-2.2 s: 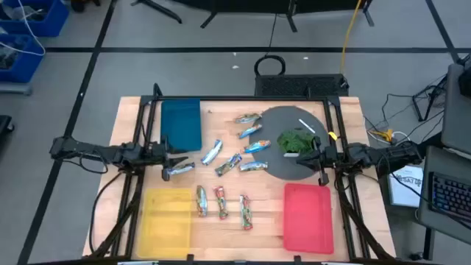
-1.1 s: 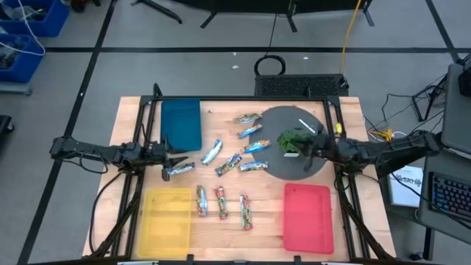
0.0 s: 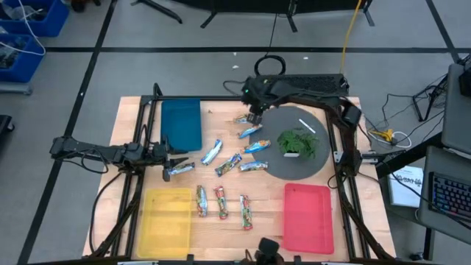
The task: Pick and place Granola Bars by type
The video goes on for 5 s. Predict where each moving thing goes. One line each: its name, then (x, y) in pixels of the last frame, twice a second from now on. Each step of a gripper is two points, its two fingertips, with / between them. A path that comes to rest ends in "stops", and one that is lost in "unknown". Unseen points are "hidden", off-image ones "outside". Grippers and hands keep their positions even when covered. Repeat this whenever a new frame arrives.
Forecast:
green and silver granola bar: (248, 118) (248, 118) (248, 118) (247, 116) (247, 117) (245, 118) (245, 138) (286, 191) (299, 203) (301, 210) (301, 213)
robot's right gripper: (253, 108)/(255, 104) (247, 122)/(250, 114) (246, 112)/(249, 104) (246, 115)/(248, 107) (244, 117)/(246, 110) (242, 118)/(242, 118) (245, 138)/(245, 138) (285, 190)/(285, 190) (303, 209)/(303, 209) (303, 211)/(304, 209) (282, 171)/(284, 165)

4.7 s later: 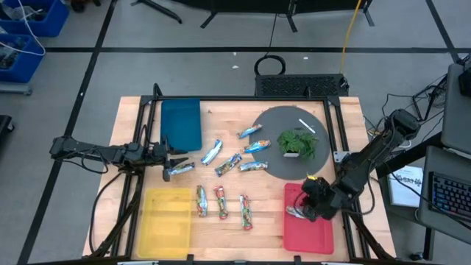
blue and orange granola bar: (249, 131) (249, 131) (249, 131) (249, 131) (249, 131) (250, 133) (269, 158) (288, 184) (304, 204) stops
robot's right gripper: (299, 205)/(301, 201) (278, 136)/(280, 132) (266, 115)/(267, 110) (256, 128)/(257, 123) (250, 131)/(251, 126) (249, 133)/(250, 130) (247, 130)/(247, 130) (282, 173)/(282, 173) (306, 203)/(306, 203) (307, 204)/(308, 203) (291, 191)/(293, 188)

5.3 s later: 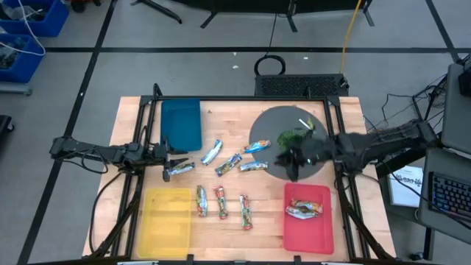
blue and orange granola bar: (255, 147) (255, 147) (255, 147) (256, 147) (256, 148) (257, 151) (277, 171) (297, 191) (308, 202) (310, 199) (310, 197)
robot's right gripper: (275, 160)/(276, 156) (266, 124)/(268, 119) (261, 140)/(262, 135) (258, 144)/(259, 139) (260, 148)/(261, 142) (257, 144)/(257, 144) (253, 147)/(253, 147) (296, 185)/(296, 185) (313, 203)/(313, 203) (314, 201)/(314, 201) (295, 185)/(296, 184)

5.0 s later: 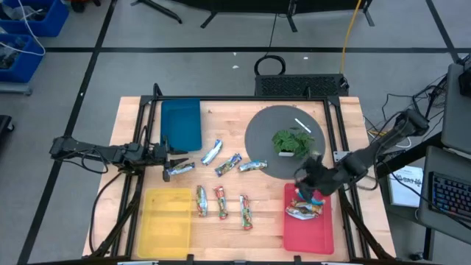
blue and orange granola bar: (306, 206) (306, 206) (306, 206) (306, 206) (306, 206) (306, 206) (306, 206) (306, 206) (306, 206) (315, 208) (316, 208)
silver granola bar: (253, 166) (253, 166) (253, 166) (253, 166) (253, 166) (249, 171) (262, 185) (300, 211) (304, 225) (299, 227) (297, 227)
robot's right gripper: (295, 185)/(296, 184) (273, 139)/(273, 138) (254, 159)/(254, 150) (254, 165)/(254, 156) (255, 163)/(255, 158) (251, 166)/(251, 166) (270, 180)/(270, 180) (308, 212)/(308, 212) (311, 229)/(311, 229) (305, 233)/(306, 232) (298, 199)/(298, 198)

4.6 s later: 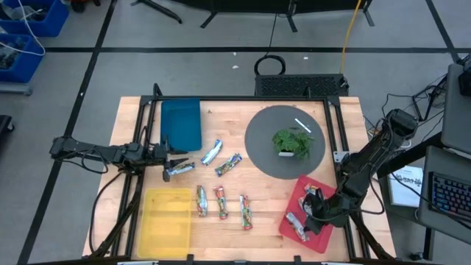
robot's left gripper: (188, 153)/(189, 159) (188, 153)/(189, 159) (188, 152)/(189, 158) (188, 150)/(188, 156) (188, 150)/(188, 156) (188, 150)/(188, 156) (189, 148)/(190, 153) (192, 161)/(193, 166) (187, 163)/(189, 168) (184, 164)/(186, 170) (186, 167)/(188, 174)
robot's right gripper: (305, 232)/(305, 231) (300, 187)/(300, 187) (307, 149)/(307, 149) (303, 147)/(303, 147) (300, 144)/(300, 144) (298, 144)/(298, 143) stops

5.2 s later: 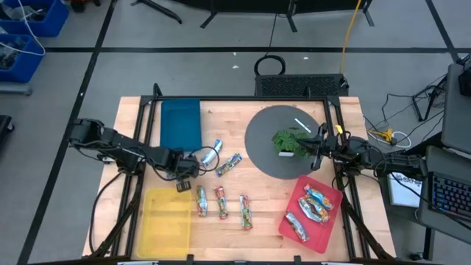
dark blue and silver granola bar: (181, 170) (183, 145) (181, 125) (181, 123) (182, 125) (183, 125) (183, 125) (182, 125) hidden (182, 125) (182, 125)
blue and white granola bar: (212, 152) (212, 152) (212, 152) (212, 152) (212, 152) (212, 152) (212, 152) (214, 152) hidden (180, 127) (184, 134)
robot's left gripper: (188, 171)/(189, 172) (203, 153)/(203, 154) (179, 112)/(179, 113) (182, 118)/(185, 119) (196, 125)/(201, 133) (214, 145)/(219, 154) (211, 145)/(217, 154) (216, 152)/(217, 154) (207, 128)/(207, 129) (178, 125)/(179, 125) (184, 131)/(186, 133)

